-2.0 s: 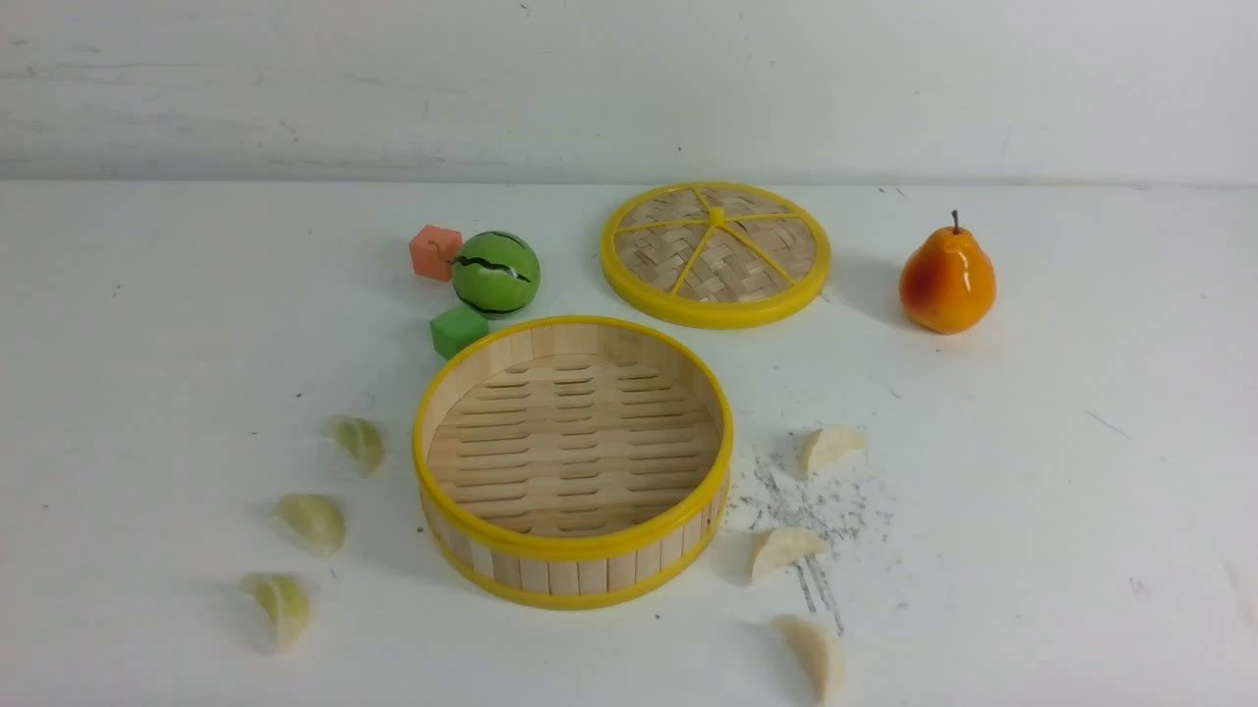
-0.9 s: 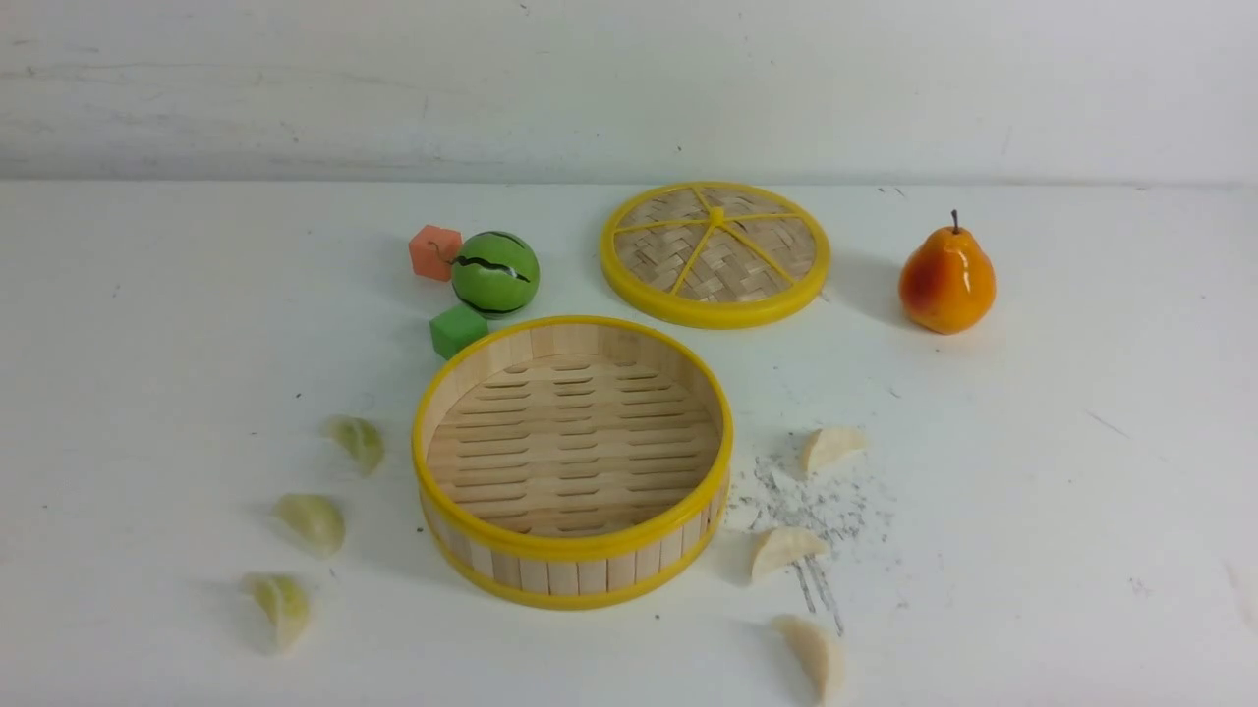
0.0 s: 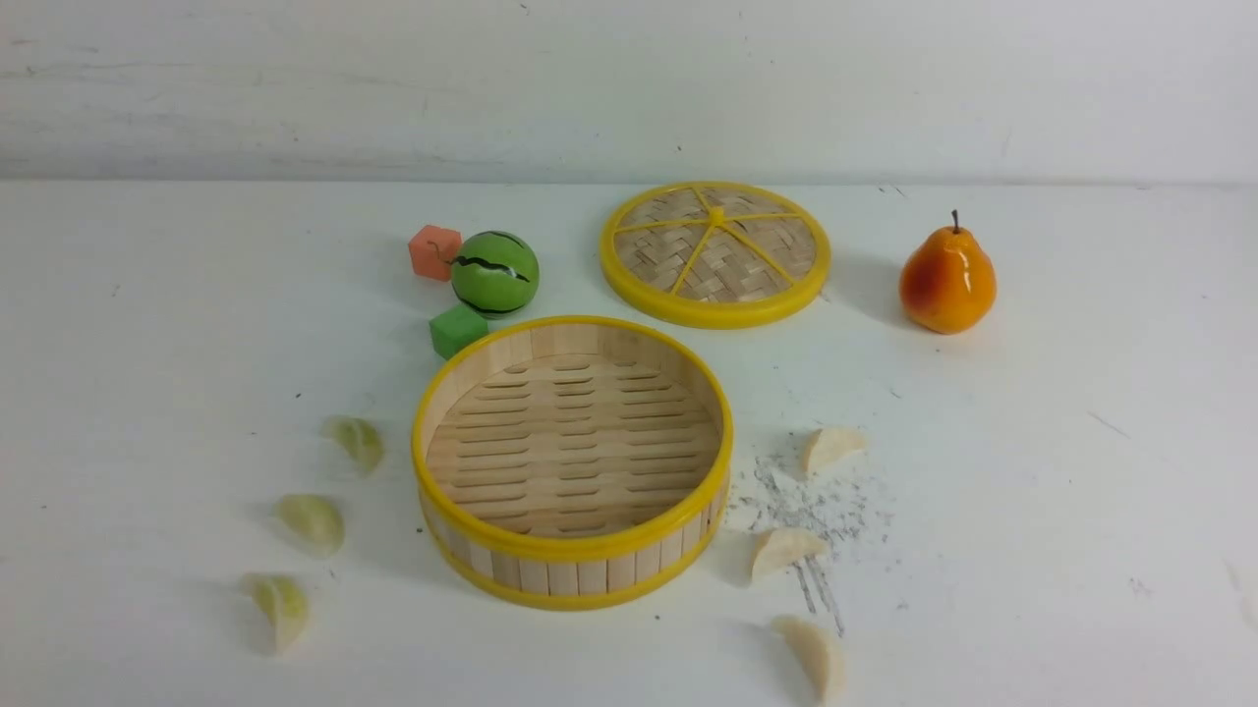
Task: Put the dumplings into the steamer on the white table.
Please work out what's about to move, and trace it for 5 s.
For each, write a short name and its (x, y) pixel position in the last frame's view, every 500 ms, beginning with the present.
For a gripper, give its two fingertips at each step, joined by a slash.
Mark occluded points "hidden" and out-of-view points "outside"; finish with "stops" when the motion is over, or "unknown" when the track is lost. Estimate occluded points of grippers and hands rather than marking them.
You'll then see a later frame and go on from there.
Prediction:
green dumpling: (279, 607) (279, 607) hidden hidden hidden (279, 607) (279, 607) (279, 607) (279, 608) (312, 568) (461, 399)
robot's left gripper: outside outside (53, 309)/(53, 309) (312, 537)/(312, 537) (414, 685)/(414, 685) (393, 514)/(400, 513) (255, 343)/(268, 340) (181, 505)/(240, 481) (228, 576)/(301, 542) (267, 588)/(295, 575) (488, 329)/(515, 322)
robot's right gripper: outside outside outside (1124, 615)/(1127, 614) (953, 674)/(954, 674) (982, 682)/(984, 681) (994, 643)/(996, 641) (974, 633)/(977, 631) (957, 634)/(961, 632) stops

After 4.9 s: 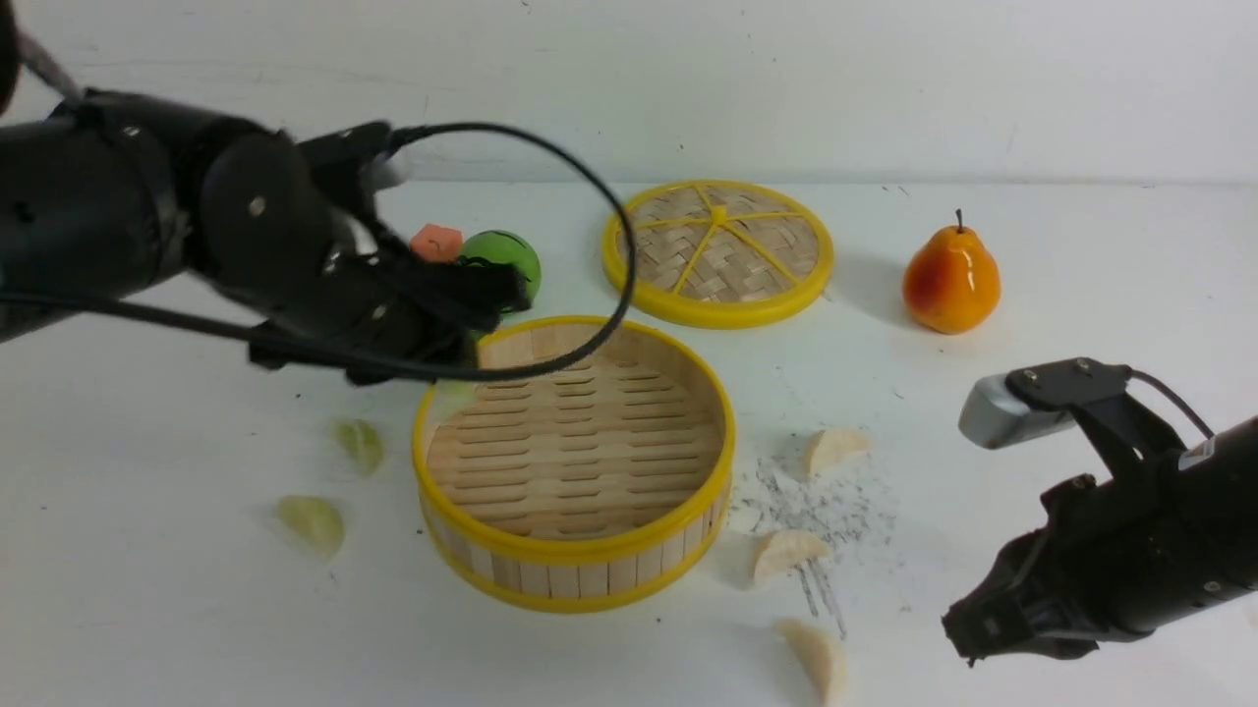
green dumpling: (450, 397) (503, 409) (535, 416) stops
green dumpling: (312, 522) (312, 522) (312, 522) (312, 522) (312, 522) (314, 525) (317, 490) (313, 494) (309, 522) hidden (398, 346)
robot's left gripper: (440, 366)/(469, 359) (540, 398)/(564, 394) (485, 319)/(538, 312) (294, 352)/(339, 349) (297, 483)/(338, 460) (298, 523)/(344, 497) (302, 490)/(328, 480) (301, 493)/(325, 482) (294, 519)/(350, 499) (301, 505)/(338, 491) (405, 313)/(446, 304)
robot's right gripper: (954, 634)/(960, 631) (940, 634)/(949, 630) (939, 640)/(950, 635) (938, 641)/(950, 636) (931, 636)/(944, 631) (929, 636)/(944, 630) (922, 632)/(937, 627) (918, 630)/(935, 625) (915, 637)/(932, 632) (906, 636)/(924, 631) (904, 622)/(923, 616)

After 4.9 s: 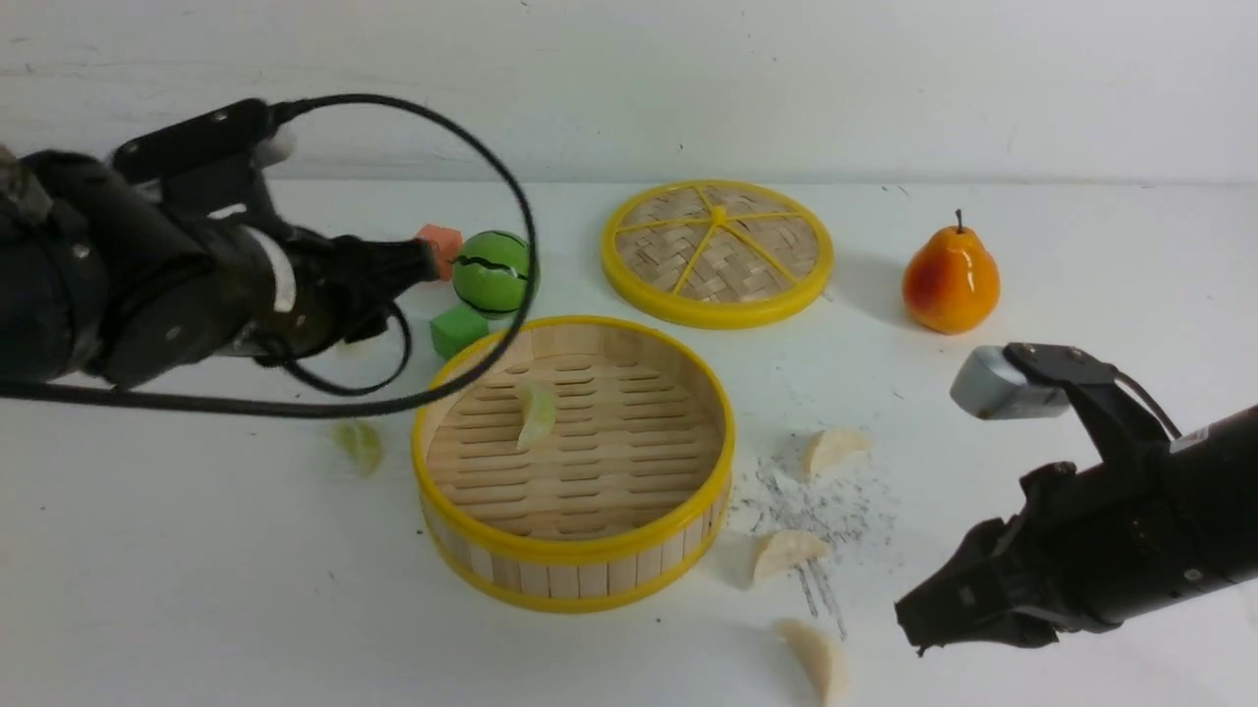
green dumpling: (354, 340) (574, 373) (598, 424) stops
green dumpling: (358, 442) (358, 442) (358, 442) (358, 442) (358, 442) (358, 442) (354, 422) (494, 398) (644, 401) (658, 410) (660, 409)
robot's left gripper: (353, 310)/(393, 298) (576, 350)/(614, 347) (600, 418)/(634, 412) (574, 319)/(623, 310) (357, 308)/(391, 299) (351, 429)/(400, 402) (349, 437)/(376, 427) (482, 270)/(511, 262) (661, 397)/(688, 391) (654, 384)/(704, 370) outside
robot's right gripper: (905, 622)/(923, 617) (904, 627)/(924, 621) (904, 640)/(925, 633) (903, 636)/(925, 629) (903, 639)/(925, 631) (901, 633)/(924, 625) (901, 633)/(924, 625) (900, 617)/(924, 608) (887, 657)/(911, 648) (887, 663)/(912, 654) (903, 697)/(928, 684)

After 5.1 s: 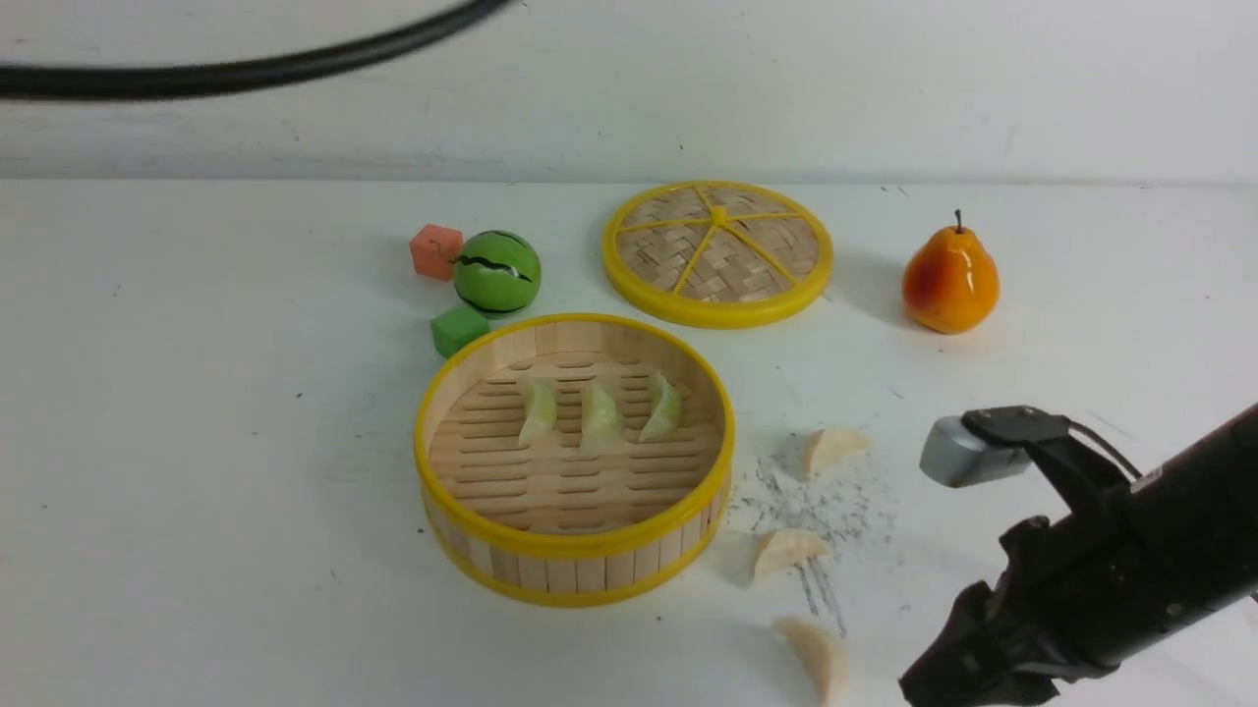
white dumpling: (816, 656) (816, 656) (819, 659) (824, 665) (825, 563) (638, 516) (541, 509) (534, 506) stops
white dumpling: (788, 552) (788, 552) (788, 552) (788, 552) (788, 552) (788, 552) (788, 553) (787, 554) (787, 555) (801, 589) (812, 591)
robot's left gripper: outside outside (26, 609)/(26, 609) (23, 606)/(23, 606) (21, 604)/(21, 604) (16, 596)/(16, 596) (14, 604)/(16, 604) (7, 602)/(11, 603) stops
robot's right gripper: (910, 699)/(935, 686) (903, 570)/(938, 557) (838, 599)/(899, 565) (777, 668)/(837, 644) (834, 618)/(861, 603) (548, 457)/(575, 445) (498, 499)/(557, 479) (737, 425)/(806, 393) (756, 527)/(820, 508) (801, 591)/(829, 579) (797, 541)/(872, 534)

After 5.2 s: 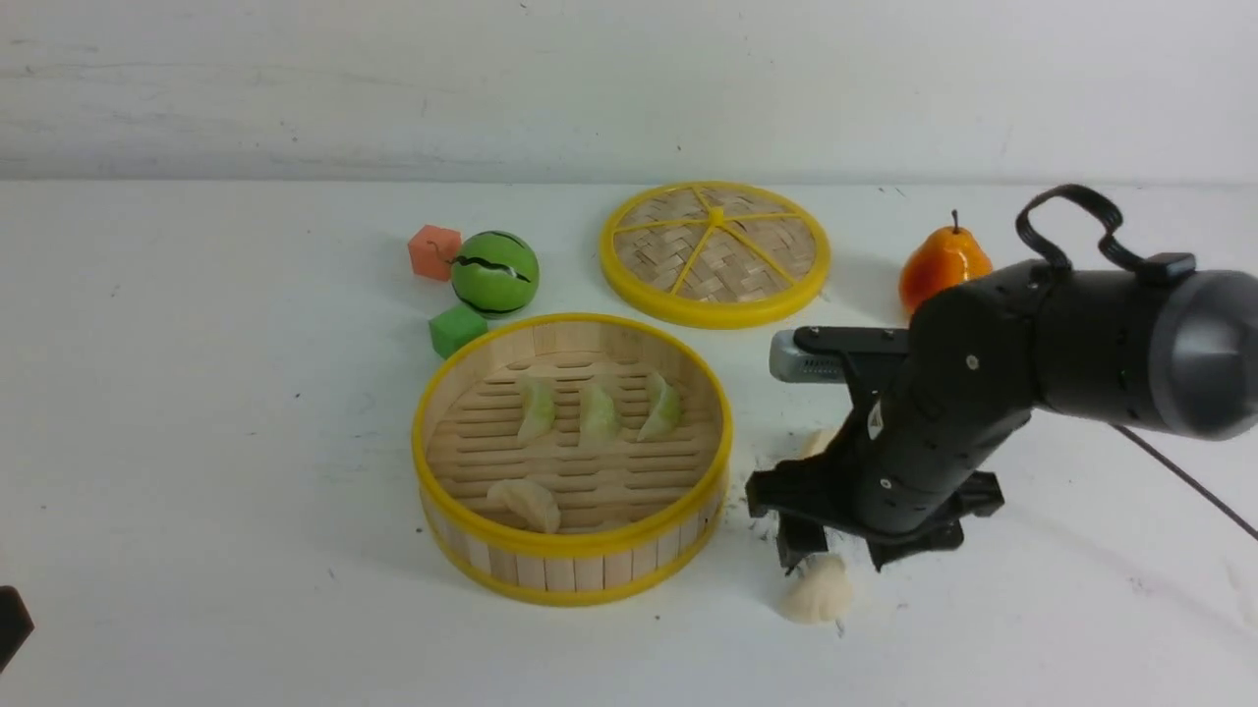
white dumpling: (816, 591) (816, 634) (731, 448) (603, 501) (596, 496) stops
white dumpling: (833, 450) (833, 450) (833, 450) (833, 450) (833, 450) (832, 450) (832, 450) (845, 453) (741, 419) (636, 474) (633, 471)
robot's right gripper: (784, 550)/(866, 548) (786, 618)/(820, 609) (715, 445)/(748, 435) (583, 486)/(611, 479) (582, 511)/(630, 497) (783, 317)/(848, 314) (781, 445)/(843, 448) (811, 455)/(837, 451) (664, 389)/(689, 380) (612, 480)/(646, 461) (763, 265)/(787, 254)

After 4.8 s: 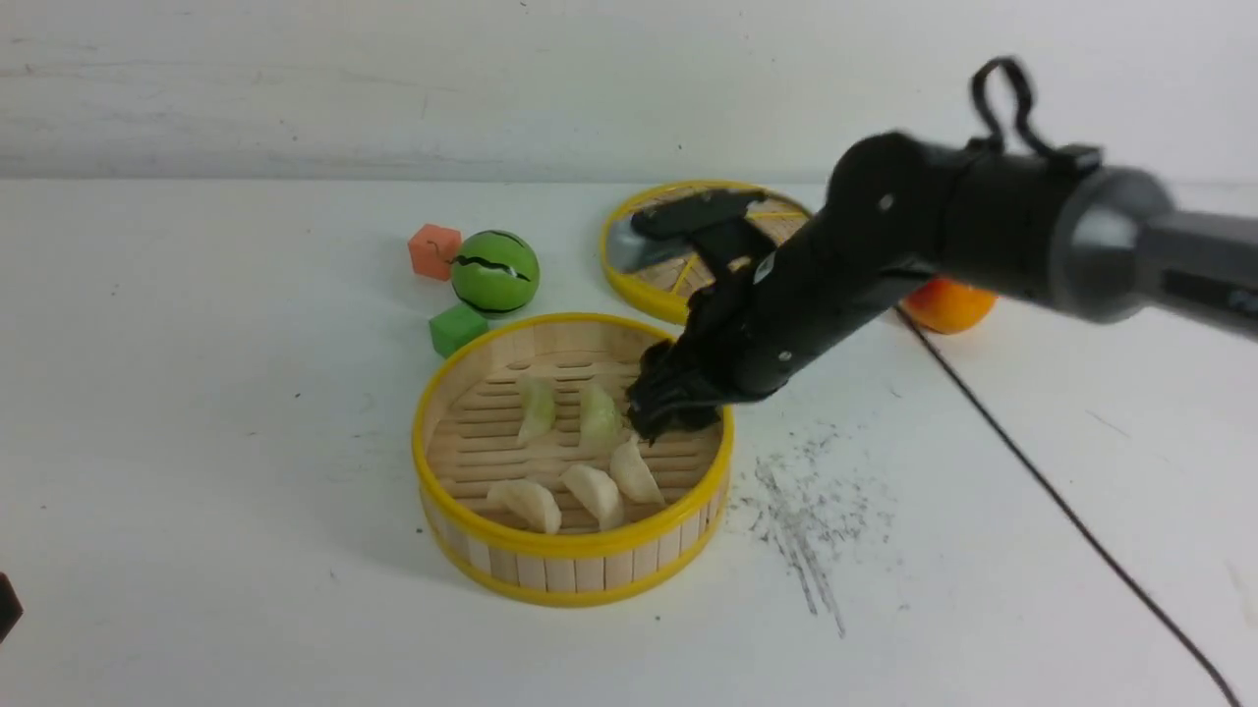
robot's left gripper: outside outside/(0, 590) outside/(2, 591) outside/(3, 591) outside/(4, 594) outside/(6, 594) outside/(7, 595) outside/(8, 595) outside/(10, 595) outside/(10, 596) outside
robot's right gripper: (636, 425)/(682, 402) (1110, 100)/(1110, 100) outside outside outside outside outside stops

